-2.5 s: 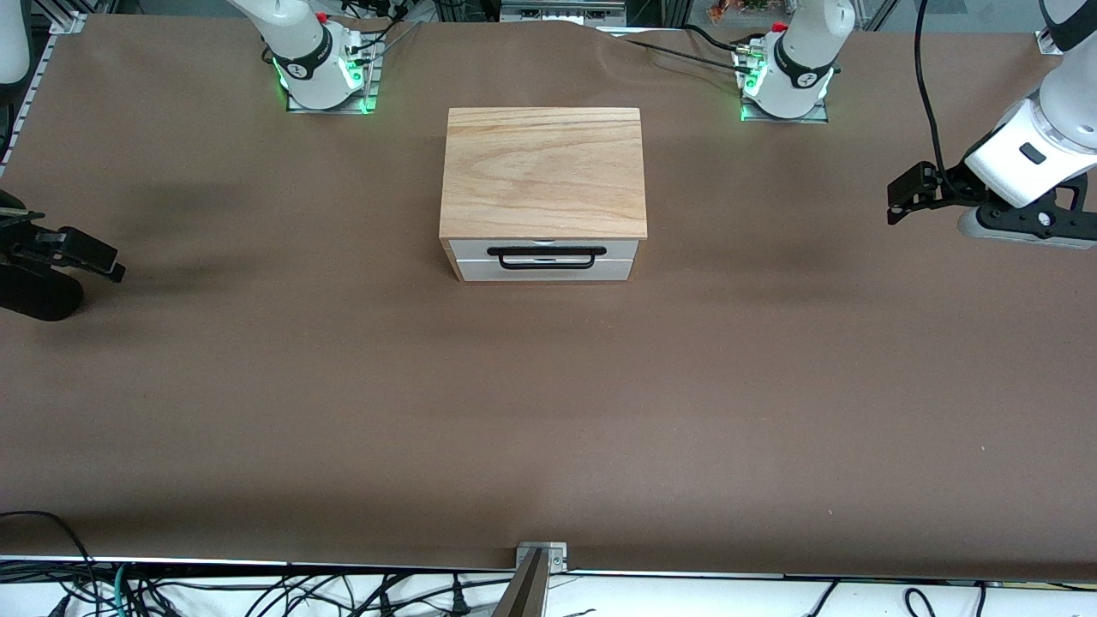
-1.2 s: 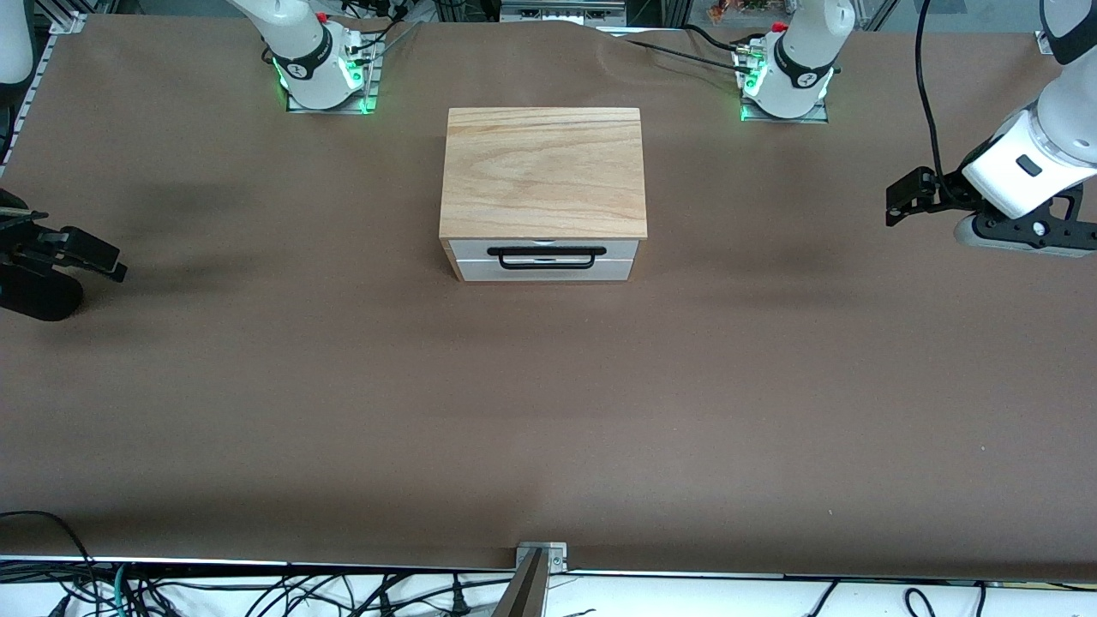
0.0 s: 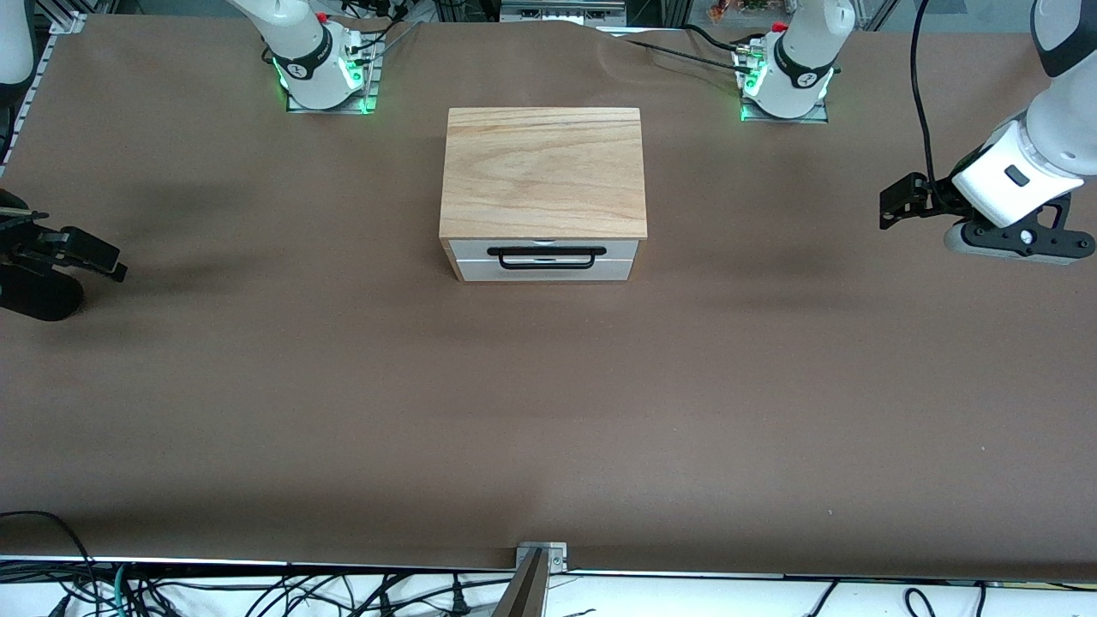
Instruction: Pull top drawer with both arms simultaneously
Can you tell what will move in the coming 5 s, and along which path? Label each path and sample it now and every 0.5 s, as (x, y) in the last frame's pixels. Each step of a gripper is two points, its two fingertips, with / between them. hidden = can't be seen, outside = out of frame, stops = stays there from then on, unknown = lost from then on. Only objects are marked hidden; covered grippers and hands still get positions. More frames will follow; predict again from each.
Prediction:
robot's left gripper: (883, 222)/(951, 230) (848, 217)/(910, 229) (743, 232)/(781, 245) (633, 260)/(657, 273) (610, 277)/(617, 296) (582, 265)/(583, 279) (582, 263)/(583, 274) (575, 262)/(576, 267) stops
robot's right gripper: (54, 271)/(121, 276) (122, 287)/(185, 288) (247, 303)/(295, 301) (349, 321)/(369, 321) (409, 313)/(410, 305) (461, 304)/(455, 288) (496, 292)/(489, 272) (512, 280)/(506, 259) (518, 273)/(515, 260) stops

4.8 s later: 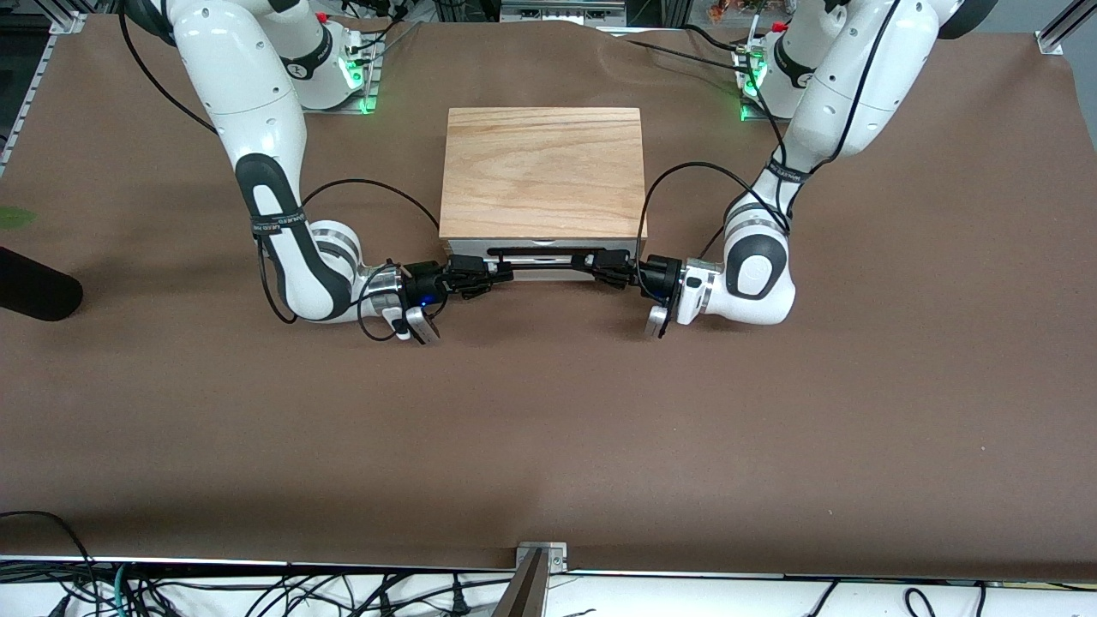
white-fronted top drawer with black handle: (543, 195) (543, 195) (543, 195) (543, 195) (543, 198) (542, 211) (540, 228) (538, 239) stops
robot's left gripper: (571, 259)/(572, 262) (571, 259)/(572, 262) (571, 259)/(571, 263) (570, 260)/(571, 263) (570, 262)/(570, 265) (569, 272)/(570, 275) (567, 297)/(568, 299) (568, 311)/(569, 313) stops
robot's right gripper: (515, 272)/(513, 265) (515, 270)/(514, 266) (515, 270)/(513, 262) (515, 266)/(514, 261) (517, 260)/(516, 256) (515, 271)/(514, 267) (513, 297)/(512, 294) (513, 313)/(513, 310) stops

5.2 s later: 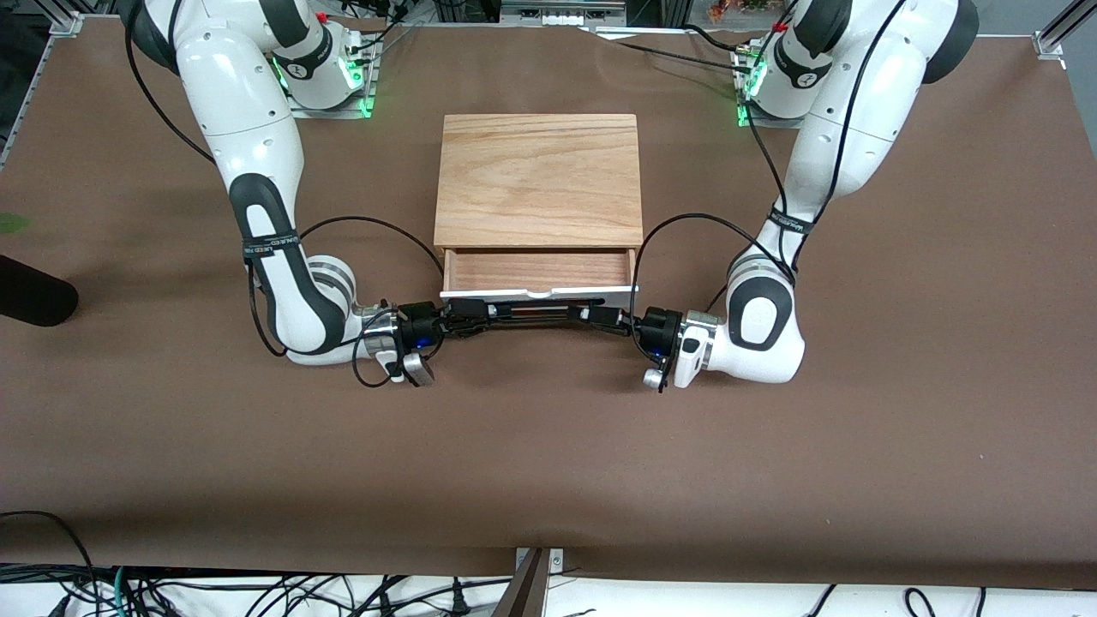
robot's left gripper: (568, 310)/(569, 312) (568, 314)/(570, 316) (568, 314)/(570, 316) (567, 313)/(570, 315) (567, 313)/(570, 314) (567, 315)/(570, 317) (567, 315)/(570, 316) (564, 316)/(573, 318) (577, 319)/(591, 324) (593, 313)/(614, 325) (630, 317)/(668, 335)
robot's right gripper: (514, 312)/(514, 309) (514, 317)/(513, 314) (514, 317)/(513, 314) (514, 317)/(513, 314) (514, 316)/(514, 313) (514, 320)/(514, 317) (514, 320)/(514, 317) (514, 320)/(514, 317) (511, 324)/(510, 311) (443, 402)/(440, 390) (454, 398)/(452, 386)

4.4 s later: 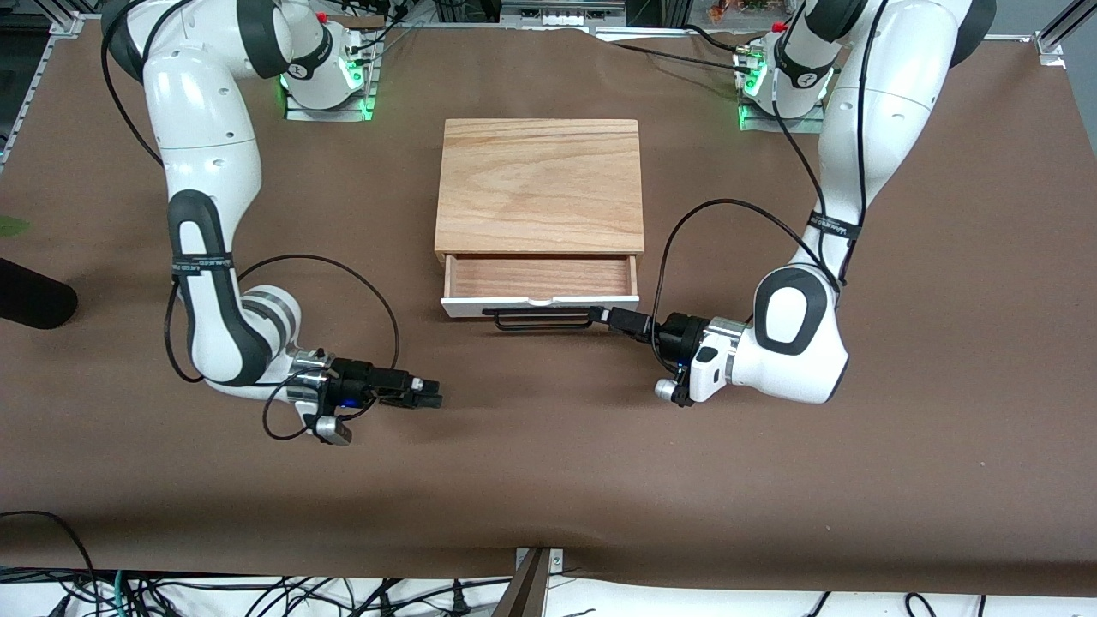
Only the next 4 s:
robot's left gripper: (590, 312)/(609, 323) (622, 316)/(657, 333) (694, 325)/(745, 349) (759, 309)/(819, 334) (840, 269)/(910, 289) (888, 254)/(954, 263) (893, 233)/(963, 242) stops
robot's right gripper: (445, 400)/(442, 388) (454, 398)/(452, 385) (444, 401)/(447, 388) (401, 411)/(416, 396) (373, 428)/(396, 422) (371, 418)/(409, 421) (247, 417)/(302, 411) (79, 351)/(141, 352) (46, 275)/(112, 276)

